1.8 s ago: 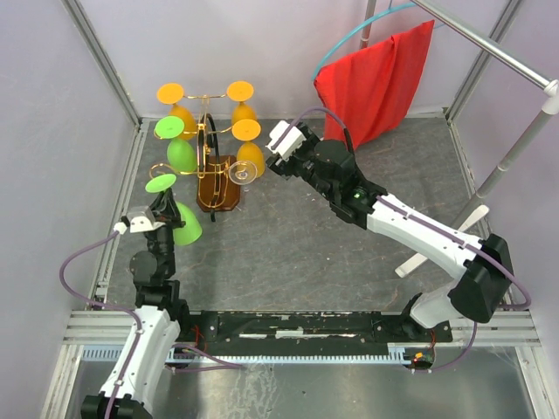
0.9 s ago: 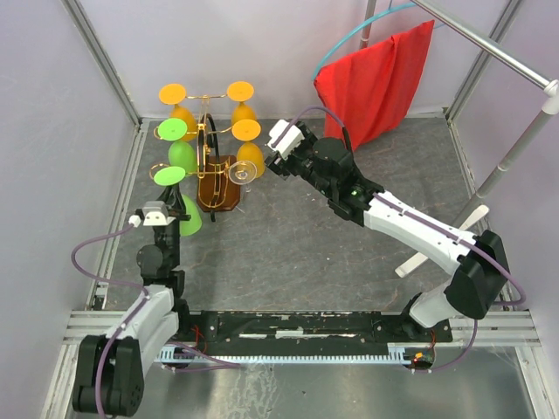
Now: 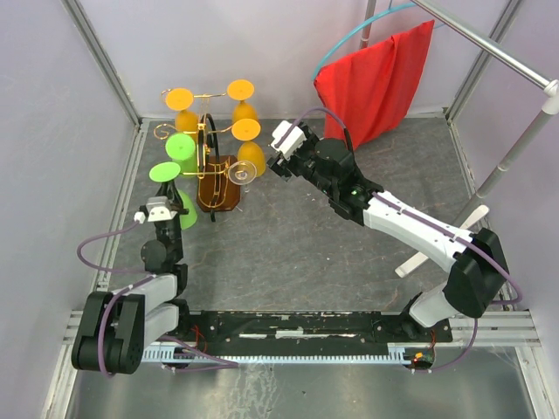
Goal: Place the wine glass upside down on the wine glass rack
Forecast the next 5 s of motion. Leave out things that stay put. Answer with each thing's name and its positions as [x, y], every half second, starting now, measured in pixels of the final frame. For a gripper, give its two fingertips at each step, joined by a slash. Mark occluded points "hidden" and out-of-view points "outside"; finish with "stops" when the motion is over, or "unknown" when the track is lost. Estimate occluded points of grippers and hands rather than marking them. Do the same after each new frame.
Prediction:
green plastic wine glass: [178, 202] [180, 194] [179, 193] [176, 191] [179, 188] [196, 184] [202, 185] [194, 185] [187, 184] stops
green plastic wine glass: [184, 155] [133, 180] stops
orange plastic wine glass: [185, 119] [174, 143] [156, 157] [157, 156] [160, 154] [158, 159] stops
gold wire glass rack with wooden base: [211, 159] [211, 159] [211, 159] [209, 160] [211, 159] [223, 154] stops
orange plastic wine glass: [243, 107] [243, 107] [243, 107] [244, 110] [248, 112] [251, 104] [251, 96] stops
orange plastic wine glass: [249, 149] [249, 149] [249, 149] [246, 153] [249, 153] [259, 142] [263, 136] [261, 139] stops
clear wine glass: [244, 182] [243, 182] [242, 182] [238, 185] [240, 184] [260, 171] [264, 167] [261, 171] stops
robot's left gripper: [167, 175]/[169, 175] [169, 169]/[171, 169] [168, 169]/[171, 169] [162, 169]/[164, 168] [166, 163]/[169, 163] [189, 162]/[192, 162] [197, 164]/[199, 164] [189, 164]/[192, 164] [179, 165]/[186, 164] [167, 171]/[175, 170] [156, 178]/[165, 176]

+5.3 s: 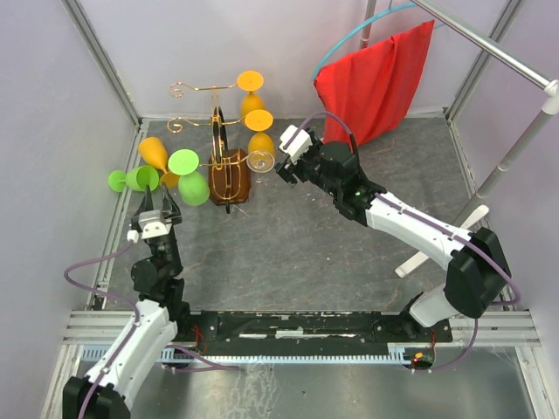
robot's left gripper: [149, 183]/[163, 181] [144, 148]/[169, 146] [138, 128]/[168, 122] [110, 129]/[140, 119] [110, 160]/[137, 148] [119, 167]/[144, 155] [120, 166]/[145, 154] [122, 167]/[147, 156] stops
robot's right gripper: [277, 164]/[295, 142] [270, 142]/[289, 119] [259, 141]/[279, 119] [235, 146]/[254, 118] [211, 158]/[220, 135] [205, 173]/[210, 154] [202, 173]/[206, 152] [199, 169]/[202, 154] [195, 166]/[197, 156] [188, 164]/[190, 155] [185, 163]/[186, 154]

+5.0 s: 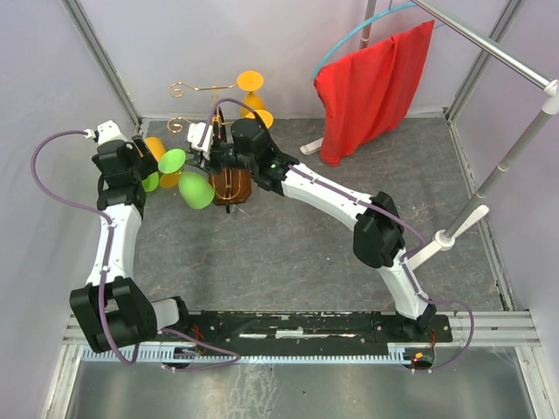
green plastic wine glass: [189, 182] [187, 183] [183, 189] [185, 188] [186, 187] [186, 186] [186, 185] [186, 185] [186, 185] [188, 186] [195, 194]
orange plastic wine glass: [252, 99] [252, 99] [252, 99] [252, 99] [252, 99] [252, 99] [252, 99] [252, 99] [252, 99] [251, 97] [236, 98]
robot's left gripper: [124, 169]/[148, 157] [124, 171]/[148, 159] [127, 170]/[151, 158] [124, 173]/[149, 160] [115, 171]/[139, 156] [111, 173]/[134, 158] [112, 174]/[135, 159] [112, 175]/[135, 160] [115, 178]/[138, 163] stops
robot's right gripper: [184, 163]/[186, 154] [181, 168]/[182, 160] [190, 190]/[191, 182] [209, 177]/[213, 165] [227, 119]/[254, 93] [225, 132]/[250, 117] [212, 132]/[236, 119] [206, 143]/[229, 132] [201, 157]/[221, 144] [206, 160]/[220, 149] [212, 163]/[225, 152]

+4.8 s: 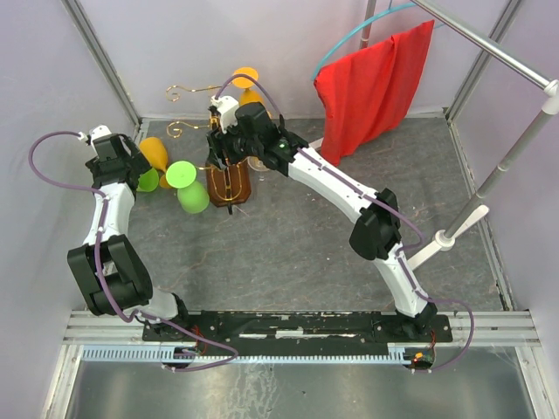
green plastic wine glass: [190, 189] [209, 207] stops
gold wire glass rack with wooden base: [222, 154] [211, 163] stops
orange plastic wine glass: [249, 95] [208, 104] [206, 106] stops
orange plastic wine glass: [259, 138] hidden hidden [241, 138] stops
clear wine glass: [261, 169] [269, 160] stops
robot's left gripper: [116, 180]/[139, 164] [117, 179]/[139, 164] [118, 179]/[141, 164] [118, 179]/[140, 164] [109, 186]/[132, 169] [109, 183]/[133, 168] [120, 182]/[146, 172] [124, 187]/[138, 182] [132, 185]/[132, 185] [130, 191]/[130, 191] [120, 198]/[120, 198]
robot's right gripper: [208, 161]/[222, 150] [219, 167]/[229, 157] [223, 168]/[232, 160] [227, 168]/[240, 155] [229, 156]/[249, 137] [245, 148]/[269, 128] [250, 149]/[274, 129] stops

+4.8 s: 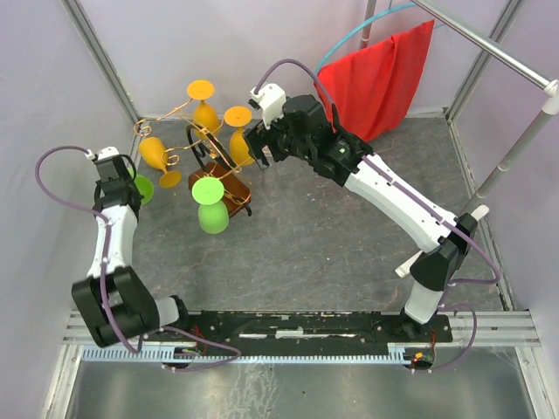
green plastic wine glass: [134, 187] [117, 167] [110, 122] [137, 77] [178, 68] [205, 75] [226, 81] [231, 91] [236, 100] [234, 103] [228, 93]
robot's left gripper: [125, 198]/[125, 198] [109, 193]/[109, 193] [89, 149]/[89, 149] [122, 101]/[122, 101] [181, 93]/[181, 93] [201, 102]/[201, 102] [206, 102]/[206, 102] [210, 111]/[210, 111] [212, 117]/[212, 117] [212, 120]/[214, 121] [208, 128]/[226, 137]
robot's right gripper: [251, 151]/[274, 130] [255, 152]/[278, 131] [257, 154]/[280, 133] [248, 141]/[272, 126] [249, 75]/[269, 69] [246, 58]/[259, 61] [247, 54]/[260, 54] [255, 71]/[277, 53] [256, 68]/[271, 52] [262, 65]/[263, 65] [266, 66]/[266, 66]

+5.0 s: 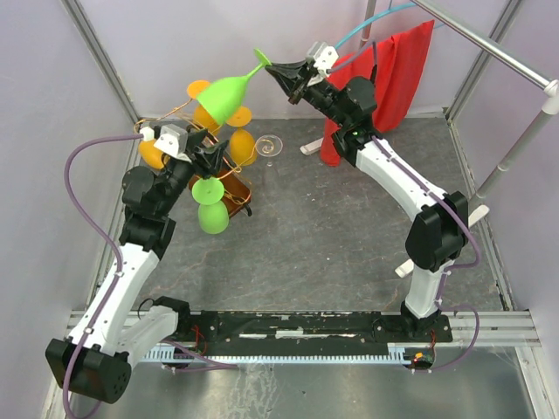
green plastic wine glass: [227, 93] [249, 101] [241, 122] [235, 136] [233, 138] [233, 139] [232, 141] [233, 142] [230, 137] [199, 145] [180, 170]
robot's left gripper: [208, 130]/[227, 139] [197, 135]/[218, 145] [225, 101]/[243, 113] [236, 106]/[248, 117] [239, 110]/[249, 119] [242, 111]/[251, 119] [247, 114]/[250, 117] [248, 117]/[250, 119] [241, 114]/[244, 115] [202, 105]/[205, 106] [177, 143]/[181, 144]
robot's right gripper: [268, 66]/[268, 66] [280, 70]/[280, 70] [260, 92]/[260, 92] [252, 100]/[252, 100] [252, 101]/[252, 101] [252, 102]/[252, 102] [250, 106]/[250, 106] [251, 107]/[251, 107] [256, 113]/[261, 95] [270, 115]/[280, 93] [272, 119]/[281, 97]

